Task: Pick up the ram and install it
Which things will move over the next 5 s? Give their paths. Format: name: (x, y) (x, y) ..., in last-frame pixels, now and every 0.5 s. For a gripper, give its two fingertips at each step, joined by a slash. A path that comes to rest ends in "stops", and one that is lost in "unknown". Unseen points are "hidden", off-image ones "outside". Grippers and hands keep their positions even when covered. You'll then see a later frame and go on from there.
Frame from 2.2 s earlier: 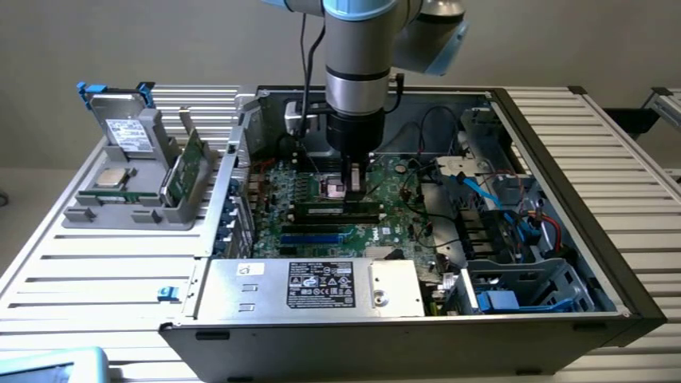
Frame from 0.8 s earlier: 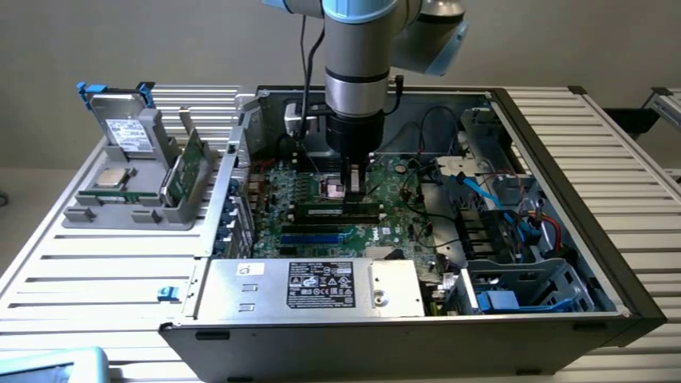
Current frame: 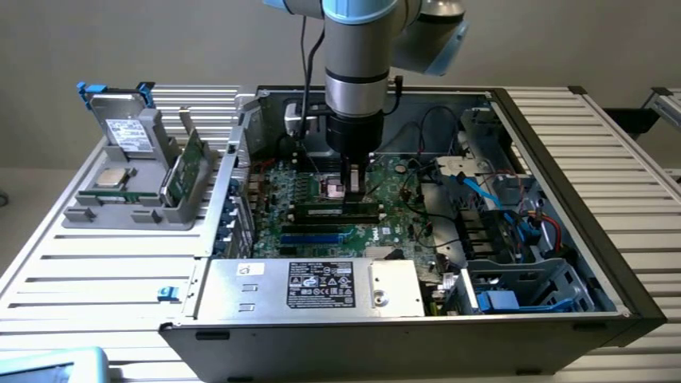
gripper: (349, 206)/(349, 208) (349, 206)/(349, 208) (349, 207)/(349, 209) (349, 207)/(349, 209) (349, 208)/(349, 210) (349, 207)/(349, 210) (350, 203)/(351, 209) (357, 196)/(357, 201) stops

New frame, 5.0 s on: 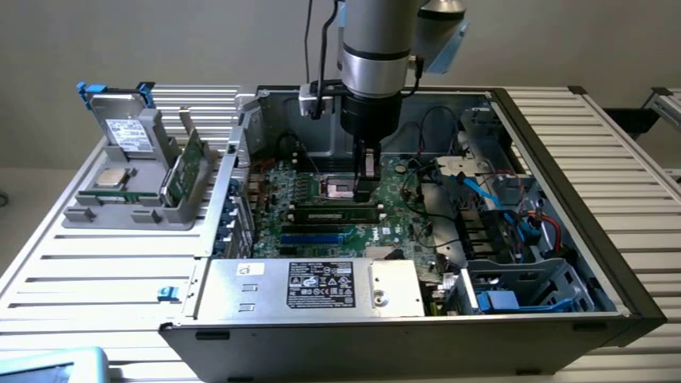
gripper: (360, 192)/(361, 198) (360, 195)/(361, 195) (361, 195)/(361, 195) (365, 196)/(366, 197) (363, 199)/(363, 199) (362, 202)/(362, 202) (363, 205)/(363, 205) stops

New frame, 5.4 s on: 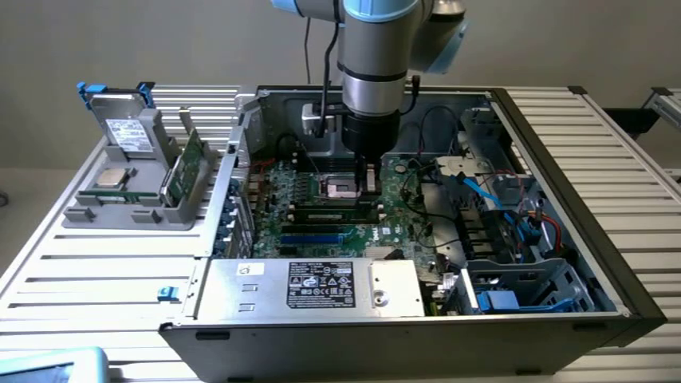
gripper: (362, 208)/(362, 209) (362, 208)/(362, 209) (362, 208)/(362, 209) (362, 209)/(362, 209) (360, 203)/(360, 203) (350, 202)/(350, 202) (338, 202)/(338, 202) (335, 204)/(335, 205) stops

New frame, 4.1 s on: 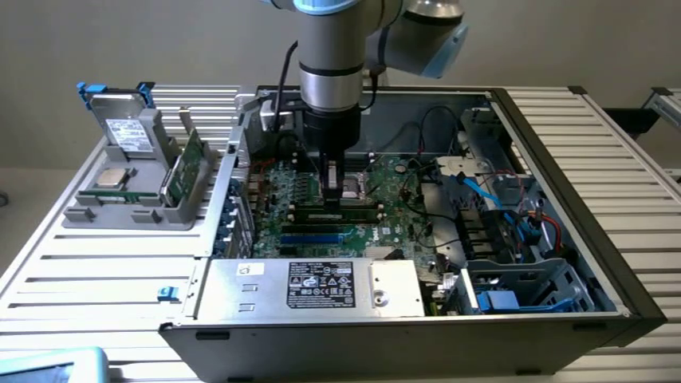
gripper: (331, 206)/(331, 206) (331, 206)/(331, 206) (331, 207)/(331, 207) (331, 208)/(331, 208) (331, 205)/(331, 206) (335, 198)/(335, 198) stops

